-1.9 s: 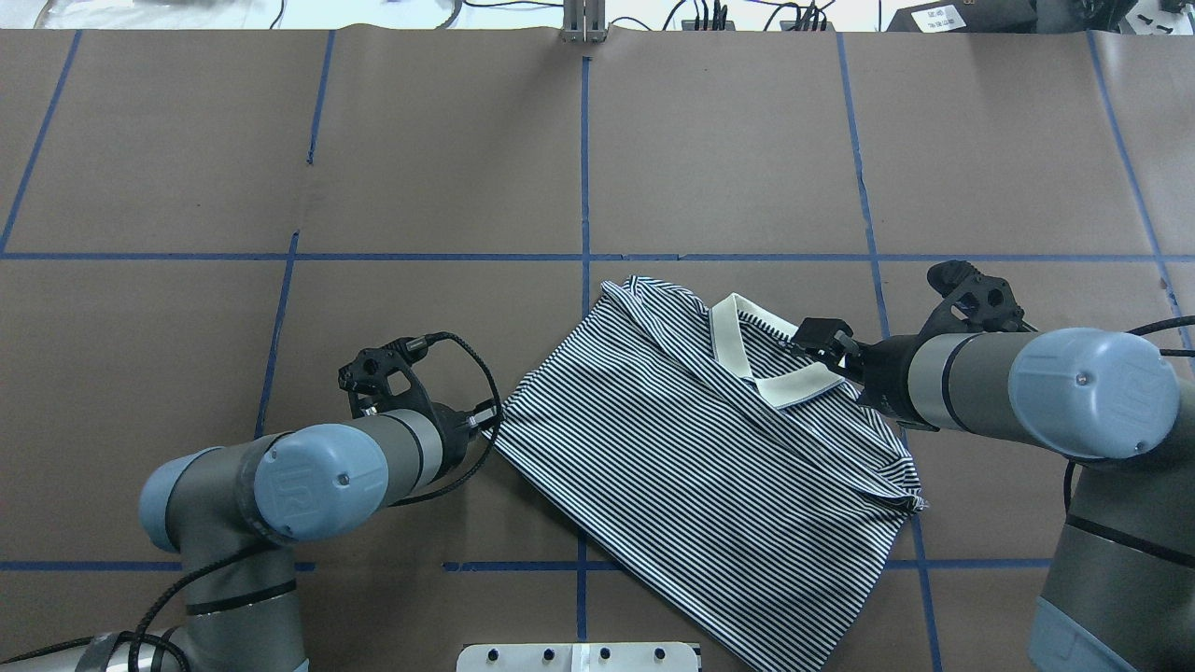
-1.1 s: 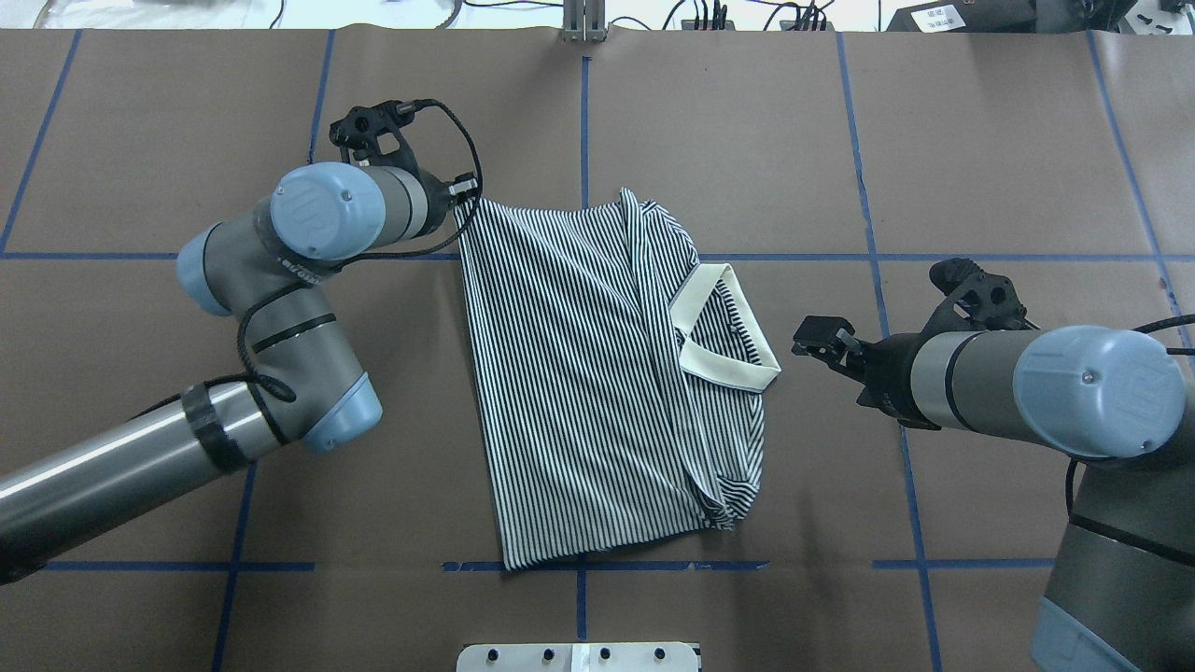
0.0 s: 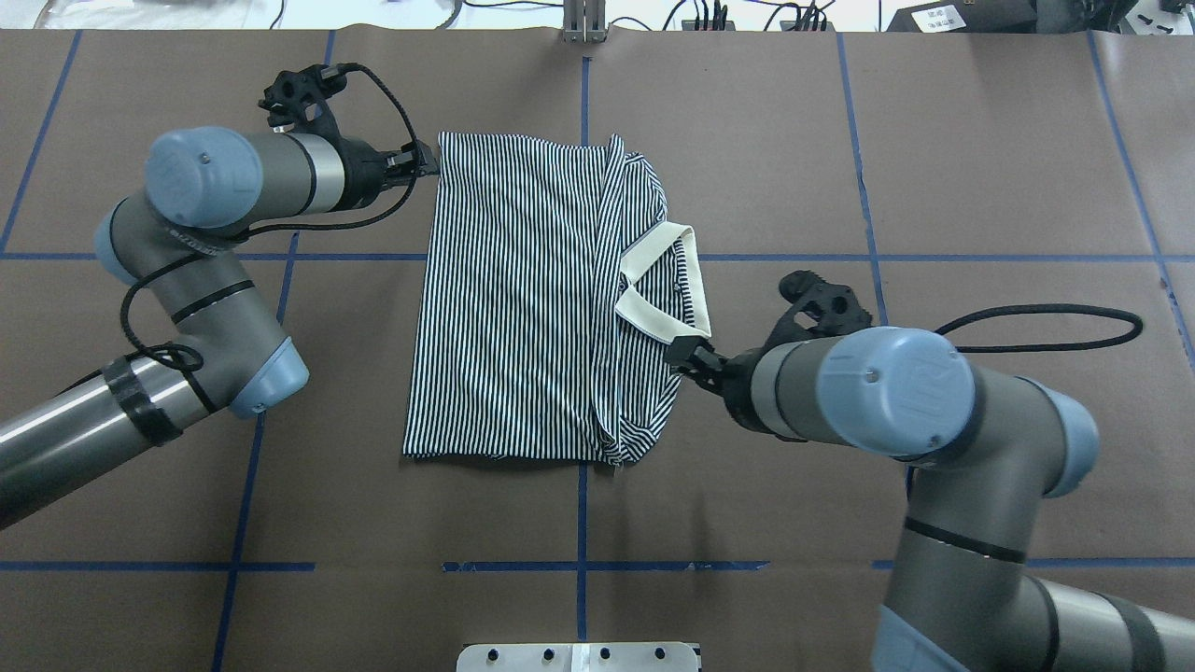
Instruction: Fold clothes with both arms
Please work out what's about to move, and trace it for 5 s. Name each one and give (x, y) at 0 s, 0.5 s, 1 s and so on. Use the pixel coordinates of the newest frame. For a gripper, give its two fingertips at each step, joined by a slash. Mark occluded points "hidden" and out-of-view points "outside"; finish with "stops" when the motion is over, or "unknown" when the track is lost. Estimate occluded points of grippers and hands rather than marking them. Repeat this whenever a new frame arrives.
robot's left gripper: (410, 177)/(435, 168) (384, 208)/(409, 197) stops
robot's right gripper: (675, 369)/(739, 412) (588, 427)/(661, 448) (577, 443)/(649, 447) (624, 452)/(695, 451) (673, 448)/(744, 441) (615, 415)/(687, 410) (571, 402)/(640, 400) (583, 403)/(623, 401) (607, 408)/(615, 408) (641, 409)/(641, 409) (652, 411)/(657, 411)

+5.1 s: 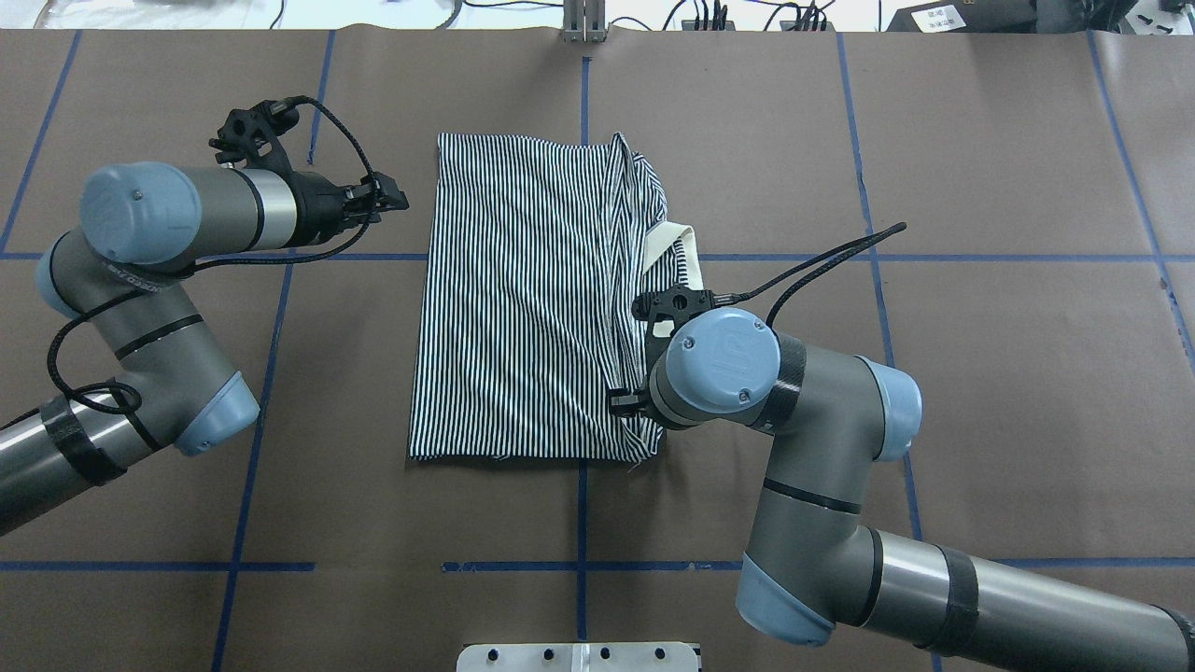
robot's right gripper: (647, 410)/(665, 409) (607, 398)/(674, 393) (594, 413)/(641, 408) (622, 408)/(622, 408) (654, 408)/(654, 408) (661, 418)/(664, 418) (654, 417)/(675, 415) (642, 414)/(674, 417) (632, 410)/(672, 427) stops

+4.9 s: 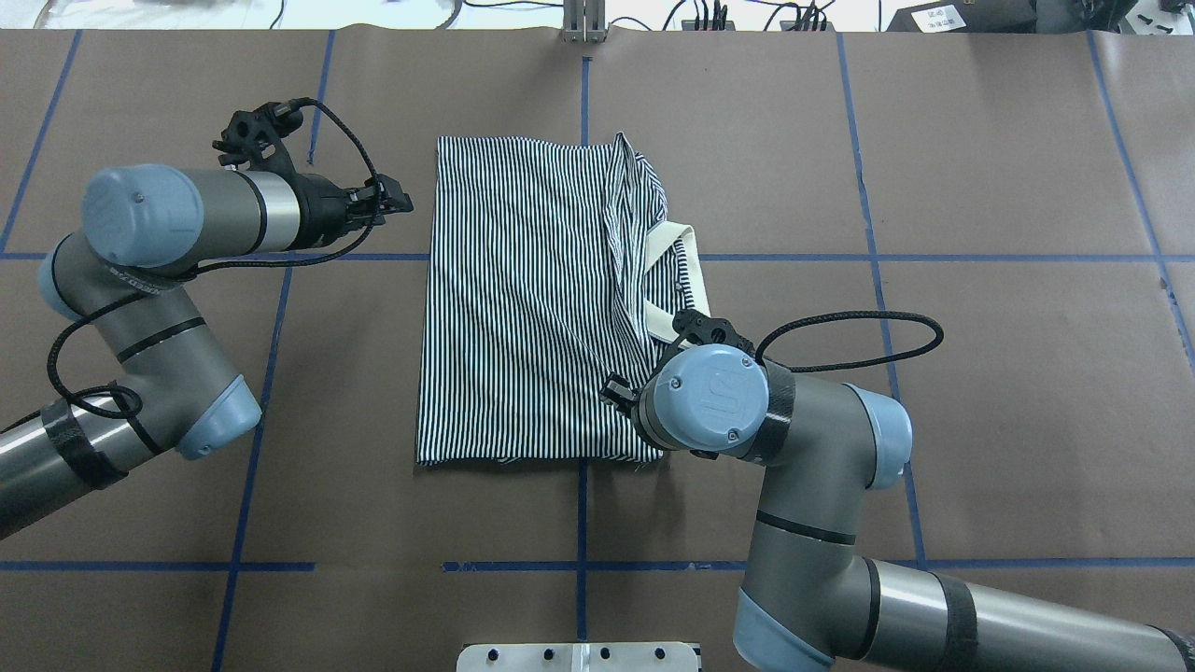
robot's left gripper: (384, 215)/(410, 202) (385, 214)/(411, 201) (387, 213)/(413, 200) (387, 212)/(413, 199) (388, 212)/(414, 199) (410, 333)/(439, 313) (419, 435)/(451, 414) (417, 451)/(450, 431) (416, 459)/(450, 441) (413, 461)/(443, 444) (425, 457)/(439, 450)
robot's right gripper: (626, 409)/(671, 435) (623, 409)/(667, 435) (623, 411)/(661, 434) (636, 419)/(645, 424) stops

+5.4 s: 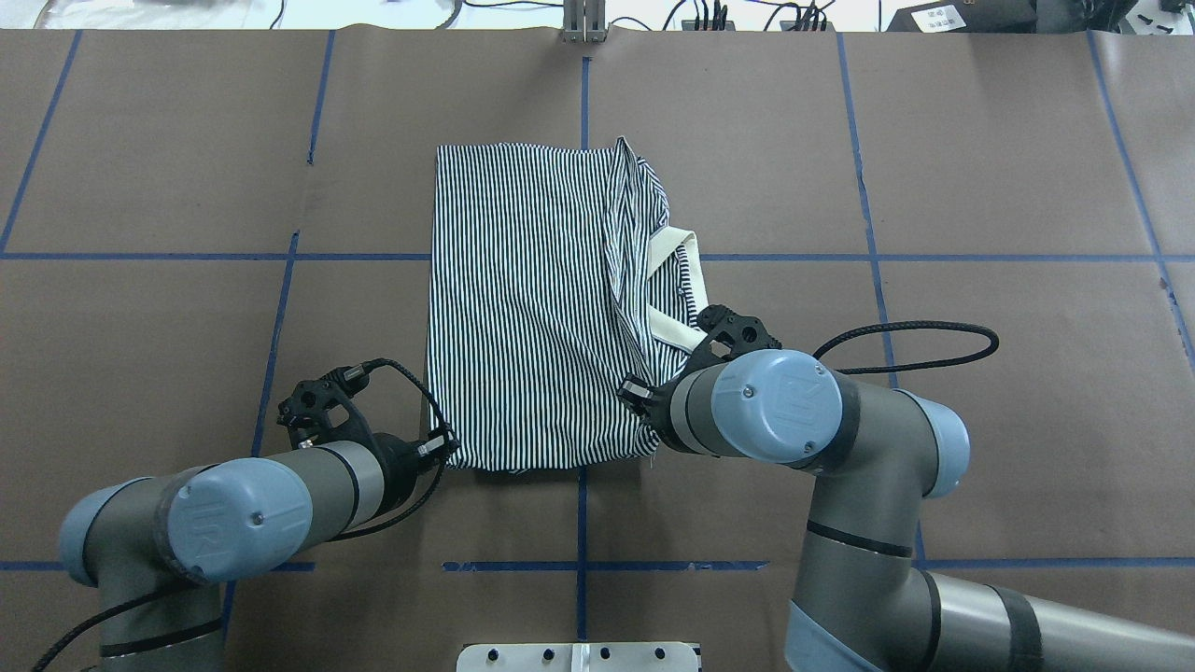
striped shirt with white collar: (556, 308) (565, 307) (573, 306) (574, 297) (573, 285) stops
robot's left gripper: (443, 449)/(445, 449) (445, 454)/(446, 453) (444, 337)/(446, 336) (444, 250)/(445, 249) (440, 173)/(446, 171) (407, 168)/(435, 159) (489, 233)/(489, 233) (534, 274)/(535, 274) (522, 204)/(523, 204) (508, 144)/(509, 144) (421, 175)/(421, 175)
robot's right gripper: (649, 419)/(652, 421) (691, 427)/(694, 429) (666, 305)/(669, 307) (647, 235)/(649, 237) (631, 167)/(654, 188) (648, 118)/(699, 161) (667, 130)/(719, 174) (672, 142)/(724, 186) (680, 155)/(732, 198) (664, 172)/(716, 214) (714, 178)/(768, 218)

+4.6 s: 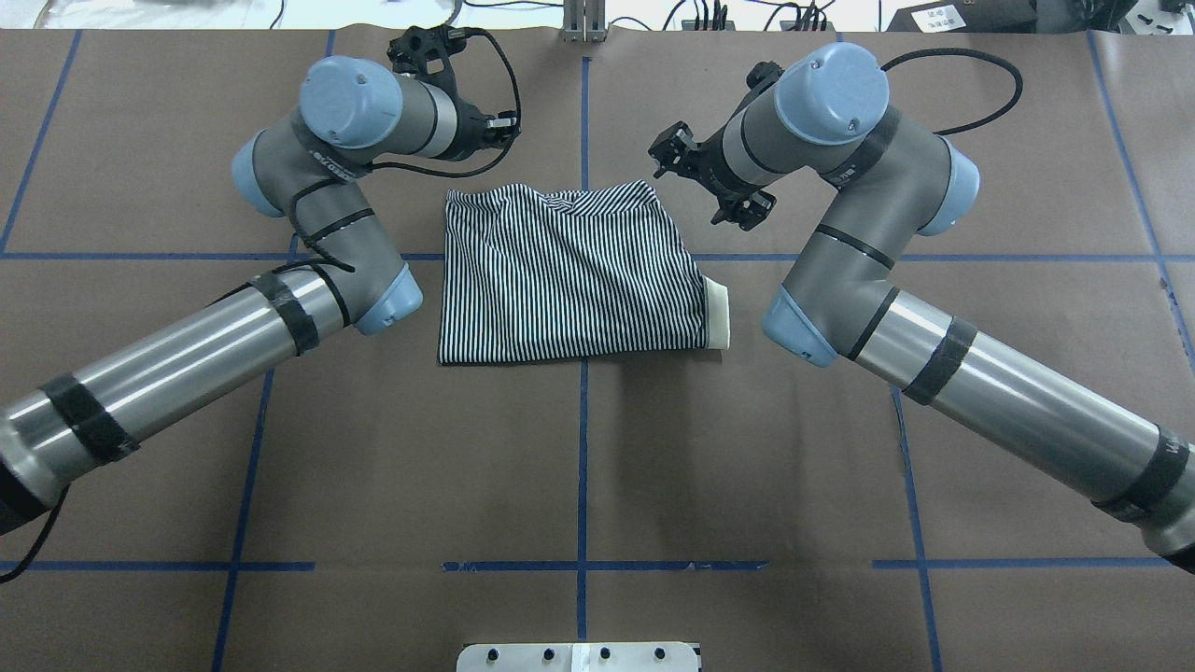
robot's left gripper: (502, 143)/(503, 142) (398, 182)/(398, 182) (131, 130)/(132, 131) outside outside outside outside outside stops
robot's right gripper: (662, 174)/(715, 216) (736, 178)/(791, 218) (994, 170)/(1057, 193) outside outside outside outside outside outside outside outside

